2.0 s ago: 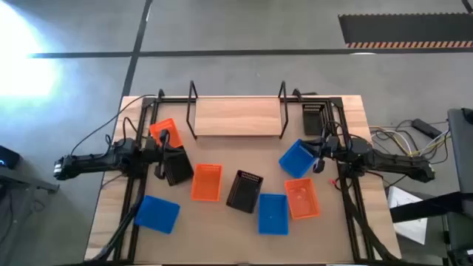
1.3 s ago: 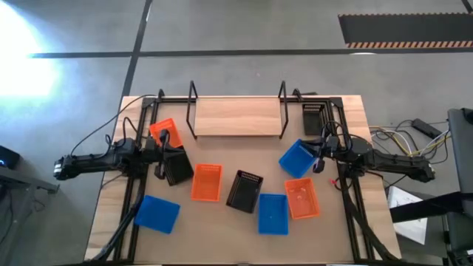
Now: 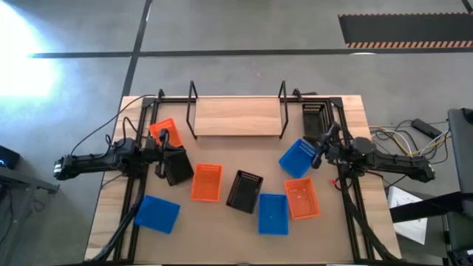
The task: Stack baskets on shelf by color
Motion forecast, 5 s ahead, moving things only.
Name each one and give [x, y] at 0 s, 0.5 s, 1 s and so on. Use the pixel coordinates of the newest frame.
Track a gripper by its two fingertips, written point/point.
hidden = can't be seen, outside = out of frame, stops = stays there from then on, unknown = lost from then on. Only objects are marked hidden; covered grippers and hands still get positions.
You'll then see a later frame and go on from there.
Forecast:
blue plastic basket: [298, 158] [298, 158] [298, 158] [298, 158] [297, 157] [295, 155] [289, 147] [276, 129] [266, 114] stops
robot's right gripper: [302, 136]/[302, 136] [303, 138]/[303, 138] [294, 153]/[294, 153] [292, 160]/[292, 160] [282, 169]/[287, 163] [287, 169]/[288, 167] [277, 177]/[277, 177] [258, 142]/[258, 142] [265, 126]/[265, 126] [267, 124]/[268, 122] [265, 128]/[267, 121]

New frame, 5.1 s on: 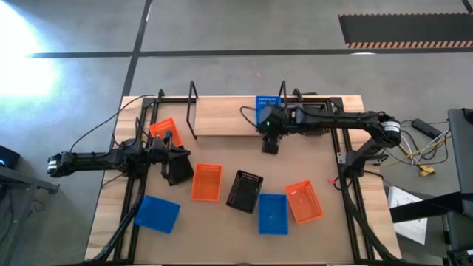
orange plastic basket: [207, 182] [207, 182] [207, 182] [207, 182] [208, 182] [211, 182] [230, 149] [237, 127] [241, 110] stops
robot's left gripper: [191, 153]/[191, 153] [196, 161]/[196, 161] [210, 196]/[210, 196] [208, 202]/[207, 210] [206, 196]/[206, 203] [207, 198]/[207, 198] [227, 170]/[227, 170] [236, 122]/[236, 122] [241, 123]/[241, 123] [241, 121]/[241, 125] [233, 130]/[232, 137]
robot's right gripper: [260, 137]/[261, 130] [251, 191]/[251, 186] [259, 190]/[259, 187] [259, 194]/[260, 192] [261, 197]/[261, 195] [261, 195]/[262, 192] [268, 210]/[268, 207] [268, 206]/[268, 204] stops

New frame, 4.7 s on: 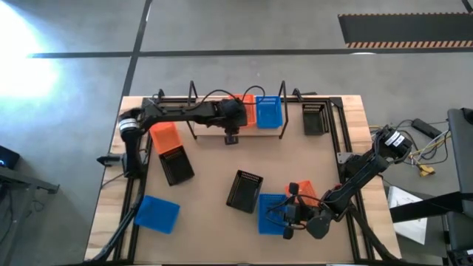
black plastic basket: [245, 191] [245, 191] [245, 191] [245, 191] [244, 191] [236, 183] [216, 143] [212, 112] stops
robot's left gripper: [238, 121]/[239, 127] [232, 155]/[230, 162] [236, 203]/[234, 211] [242, 208]/[242, 216] [244, 205]/[243, 213] [239, 208]/[239, 208] [220, 153]/[220, 153] [217, 123]/[217, 123] [216, 125]/[216, 125] [217, 124]/[217, 126] [217, 119]/[219, 126]
robot's right gripper: [268, 206]/[268, 204] [268, 203]/[268, 201] [265, 196]/[266, 193] [263, 209]/[264, 207] [267, 217]/[267, 215] stops

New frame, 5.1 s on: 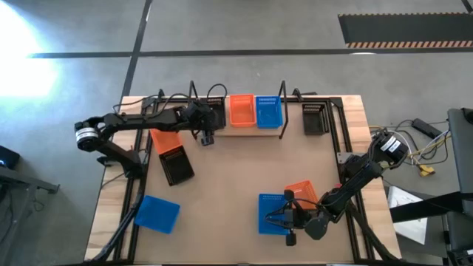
orange plastic basket: [304, 202] [304, 202] [304, 202] [304, 202] [303, 202] [294, 192] [259, 138] [241, 106] stops
robot's left gripper: [216, 118]/[218, 126] [216, 130]/[217, 139] [223, 186]/[224, 197] [228, 196]/[229, 207] [230, 196]/[230, 207] [230, 196]/[231, 207] [230, 196]/[231, 207] [230, 198]/[231, 209] stops
robot's right gripper: [267, 218]/[267, 216] [267, 213]/[268, 210] [288, 221]/[287, 219] [306, 226]/[305, 220] [310, 221]/[309, 217] [303, 215]/[303, 215] [257, 155]/[257, 155] [245, 112]/[245, 112] [246, 116]/[246, 116] [245, 119]/[246, 113] [243, 158]/[243, 152]

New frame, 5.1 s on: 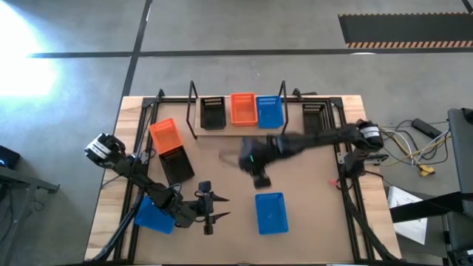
blue plastic basket: [271, 214] [271, 214] [271, 214] [271, 213] [270, 211] [264, 207] [262, 144] [266, 104] [268, 107] stops
robot's right gripper: [247, 172]/[246, 167] [274, 225]/[273, 222] [271, 236]/[270, 226] [271, 232]/[271, 230] [272, 232]/[271, 230] [270, 230]/[270, 230] [260, 152]/[260, 152] [267, 115]/[267, 115] [269, 119]/[269, 119] [267, 122]/[267, 119] [262, 129]/[263, 121]

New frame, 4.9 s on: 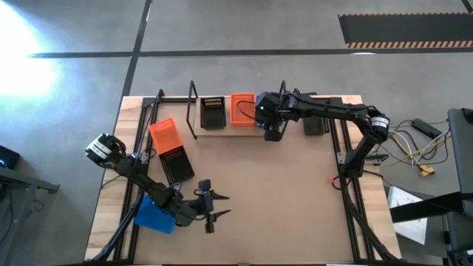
black plastic basket: [177, 166] [177, 166] [177, 166] [182, 164] [207, 157] [233, 150] [211, 104] [211, 109] [212, 110] stops
robot's left gripper: [230, 199]/[231, 210] [215, 197]/[217, 208] [183, 181]/[187, 189] [182, 173]/[186, 180] [203, 197]/[203, 198] [230, 166]/[230, 166] [213, 120]/[213, 120] [213, 122]/[213, 122] [213, 118]/[214, 124] [204, 149]/[205, 156] [184, 198]/[187, 205]
robot's right gripper: [265, 123]/[266, 115] [251, 168]/[250, 162] [250, 205]/[250, 201] [247, 213]/[247, 210] [252, 215]/[252, 213] [258, 212]/[258, 211] [255, 216]/[255, 214] stops

